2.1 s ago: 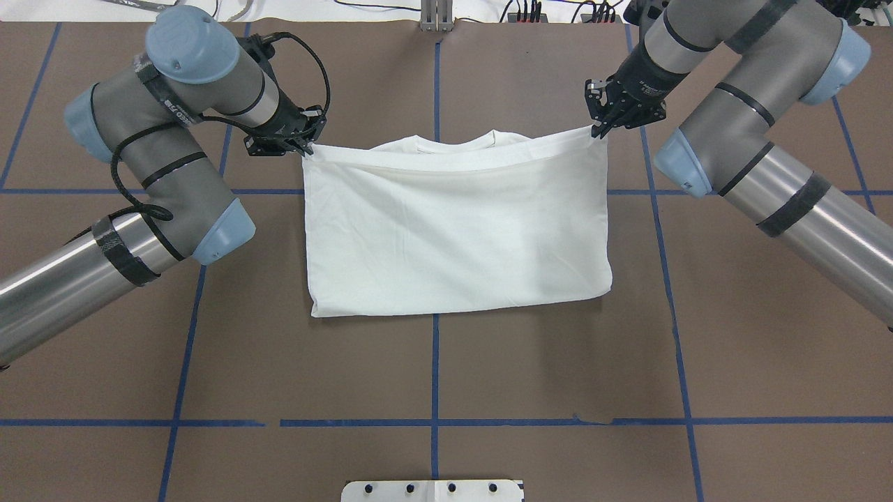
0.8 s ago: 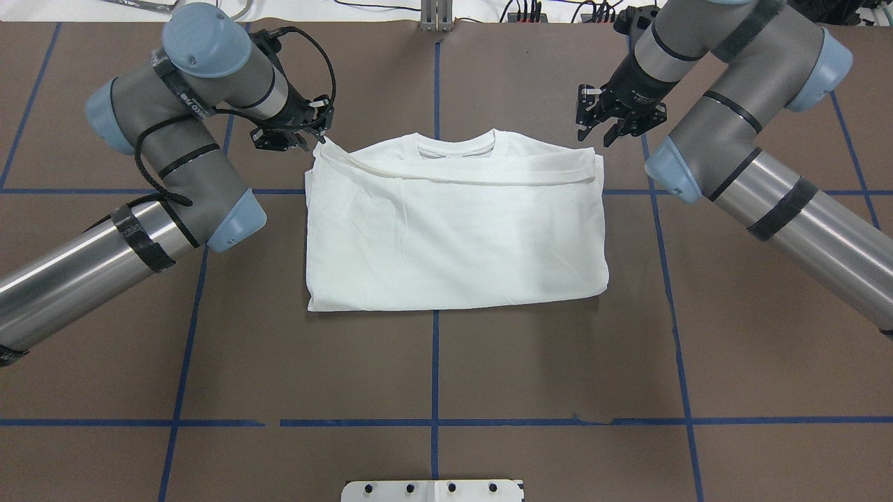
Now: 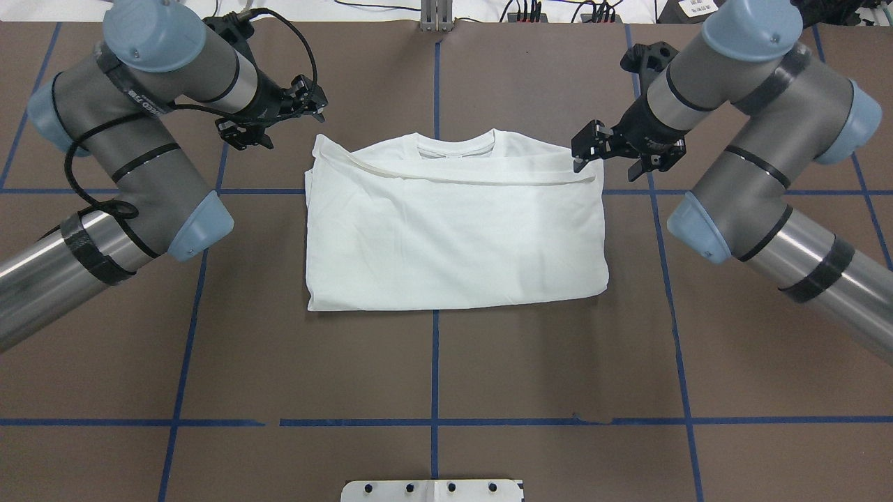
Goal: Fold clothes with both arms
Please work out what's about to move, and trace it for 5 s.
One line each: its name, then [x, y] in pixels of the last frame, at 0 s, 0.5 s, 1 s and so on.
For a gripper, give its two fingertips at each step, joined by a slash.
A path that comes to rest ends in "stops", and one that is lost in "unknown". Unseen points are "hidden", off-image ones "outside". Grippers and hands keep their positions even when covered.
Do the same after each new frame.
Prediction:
white T-shirt: [455, 223] [455, 223] [455, 223] [455, 223] [458, 226] [490, 253] [522, 281] [548, 308] [559, 334] [570, 360] [575, 372]
robot's left gripper: [271, 142]/[319, 118] [265, 147]/[313, 123] [259, 152]/[307, 129] [258, 152]/[306, 129] [254, 149]/[303, 126] [256, 148]/[305, 124] [260, 145]/[308, 122] [265, 150]/[314, 126] [277, 160]/[326, 137] [329, 232]/[379, 211] [376, 360]/[425, 332]
robot's right gripper: [575, 193]/[626, 200] [564, 255]/[615, 260] [575, 270]/[625, 274] [583, 278]/[618, 281] [586, 281]/[607, 283] [605, 286]/[606, 286] [664, 340]/[665, 340] [690, 481]/[691, 481] outside [599, 433]/[659, 441] [603, 294]/[660, 314]

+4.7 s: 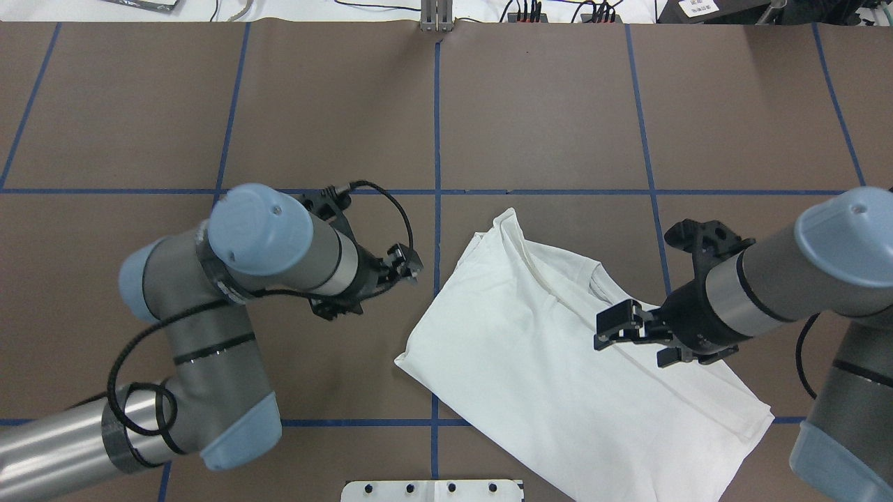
white T-shirt: [575, 372] [575, 372] [575, 372] [575, 372] [575, 366] [557, 349] [496, 311] [474, 282] [450, 243] stops
robot's left gripper: [360, 301]/[409, 275] [382, 386]/[430, 359] [387, 377]/[429, 353] [395, 367]/[426, 349] [408, 354]/[421, 346] [399, 301]/[402, 300] [354, 213]/[356, 211] [359, 150]/[361, 148] [369, 114]/[371, 113] [353, 106]/[377, 95] [310, 125]/[353, 108]
robot's right gripper: [596, 353]/[654, 367] [609, 273]/[665, 294] [611, 269]/[667, 291] [614, 268]/[670, 291] [615, 268]/[671, 290] [616, 266]/[671, 288] [609, 257]/[664, 279] [599, 248]/[653, 269] [595, 247]/[649, 268] [584, 246]/[638, 265] [566, 253]/[620, 260]

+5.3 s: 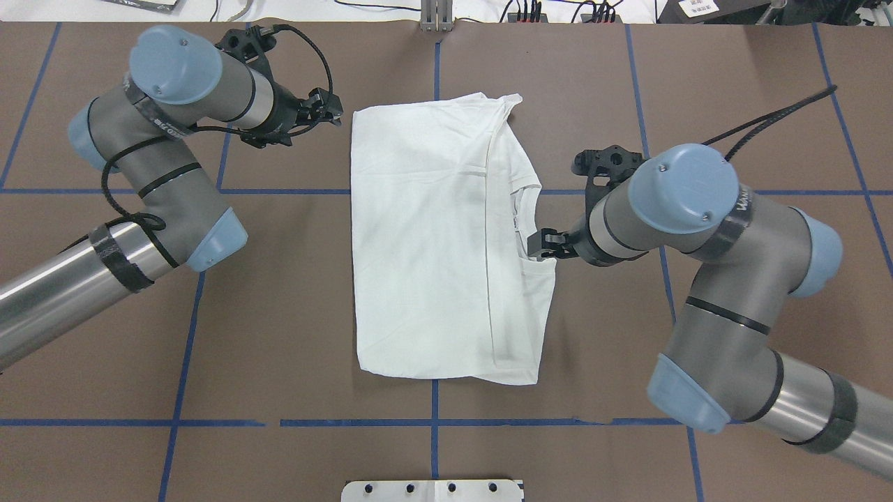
robot's left gripper: [291, 141]/[337, 123] [284, 172]/[332, 153] [286, 182]/[335, 164] [287, 183]/[336, 165] [291, 188]/[340, 170] [297, 196]/[346, 177] [307, 206]/[356, 186] [314, 212]/[363, 192] [315, 210]/[364, 190] [314, 199]/[363, 179] [317, 191]/[367, 171]
robot's right gripper: [540, 255]/[595, 257] [499, 242]/[551, 238] [478, 237]/[528, 230] [480, 247]/[529, 238] [487, 252]/[535, 241] [500, 248]/[547, 236] [530, 241]/[577, 226] [563, 227]/[610, 209] [555, 220]/[603, 202] [537, 237]/[584, 219] [521, 273]/[568, 256]

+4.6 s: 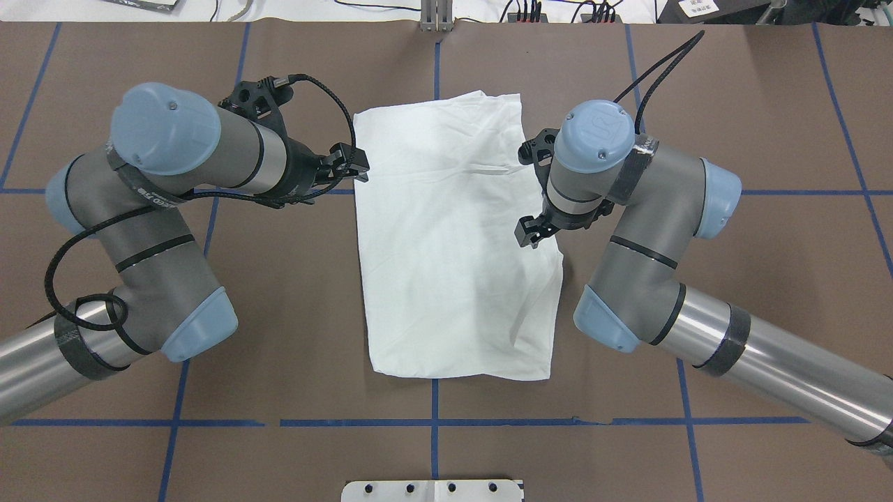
robot's left gripper: [314, 196]/[363, 176] [318, 191]/[368, 170] [320, 190]/[370, 170] [320, 191]/[370, 170] [318, 225]/[368, 205] [328, 327]/[378, 300] [359, 389]/[405, 357] [361, 381]/[402, 353] [364, 377]/[398, 353] [370, 374]/[396, 356] [378, 361]/[389, 353]
robot's right gripper: [534, 243]/[581, 225] [521, 279]/[568, 263] [548, 292]/[595, 276] [585, 309]/[635, 293] [581, 306]/[632, 292] [571, 297]/[624, 283] stops

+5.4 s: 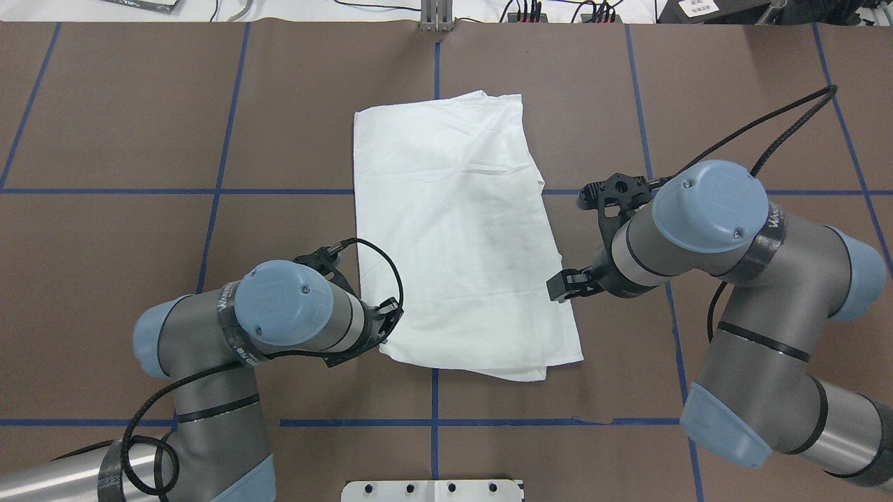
robot's right gripper: [561, 296]/[617, 286] [536, 323]/[593, 324] [510, 335]/[566, 348] [504, 327]/[554, 353] [507, 343]/[556, 369] [505, 356]/[554, 382] [501, 358]/[550, 383] [503, 354]/[552, 379] [506, 356]/[555, 380] [507, 358]/[548, 379] [512, 363]/[537, 375]

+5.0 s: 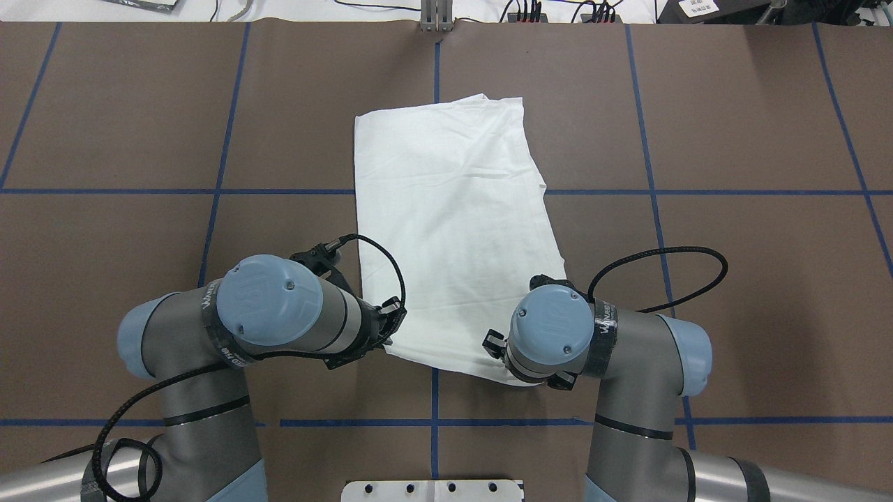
white T-shirt: [459, 241] [460, 245] [461, 248] [462, 261] [458, 290] [449, 332] [449, 310] [449, 277] [445, 270] [442, 262] [442, 255]
robot's left gripper: [384, 340]/[386, 339] [385, 340]/[387, 339] [385, 340]/[387, 339] [377, 354]/[379, 352] [366, 409]/[368, 407] [365, 433]/[367, 431] [351, 339]/[354, 337] [356, 260]/[358, 258] [375, 225]/[377, 224] [374, 198]/[376, 196] [366, 185]/[368, 183]
robot's right gripper: [511, 363]/[536, 375] [512, 367]/[517, 369] [508, 364]/[513, 367] [509, 383]/[514, 385] [510, 416]/[516, 418] [506, 427]/[512, 430] [511, 356]/[517, 358] [497, 269]/[502, 271] [479, 225]/[485, 227] [473, 207]/[478, 209] [479, 197]/[484, 199]

